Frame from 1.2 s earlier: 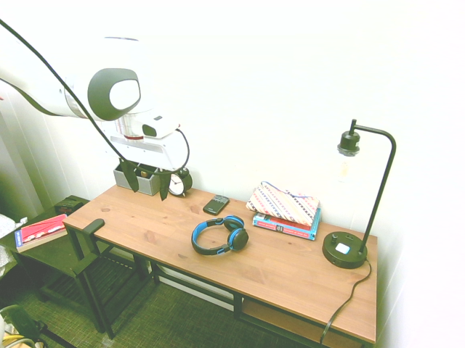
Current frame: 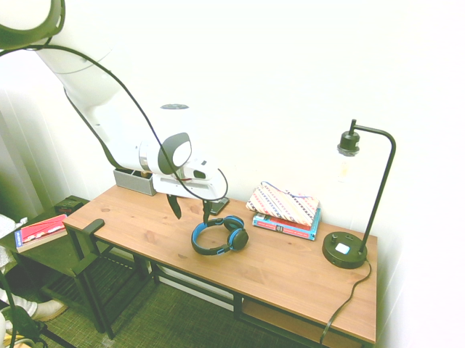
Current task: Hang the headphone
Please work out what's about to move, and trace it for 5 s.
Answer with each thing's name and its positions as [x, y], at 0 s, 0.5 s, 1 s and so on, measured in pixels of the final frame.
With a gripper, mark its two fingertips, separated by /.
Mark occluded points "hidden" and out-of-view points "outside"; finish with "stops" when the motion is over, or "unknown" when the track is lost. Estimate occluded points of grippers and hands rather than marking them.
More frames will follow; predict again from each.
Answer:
blue and black headphones: [220, 236] [220, 236] [220, 236] [220, 236] [209, 220] [158, 220] [98, 240] [82, 260] [82, 270] [90, 274] [98, 275]
gripper: [206, 222]/[181, 217] [208, 229]/[189, 226] [205, 232]/[193, 230] [200, 231]/[193, 230] [191, 209]/[190, 209] [129, 200]/[129, 200] [70, 225]/[69, 225] [60, 249]/[59, 249] [70, 254]/[69, 254] [74, 258]/[74, 258] [76, 251]/[72, 249]

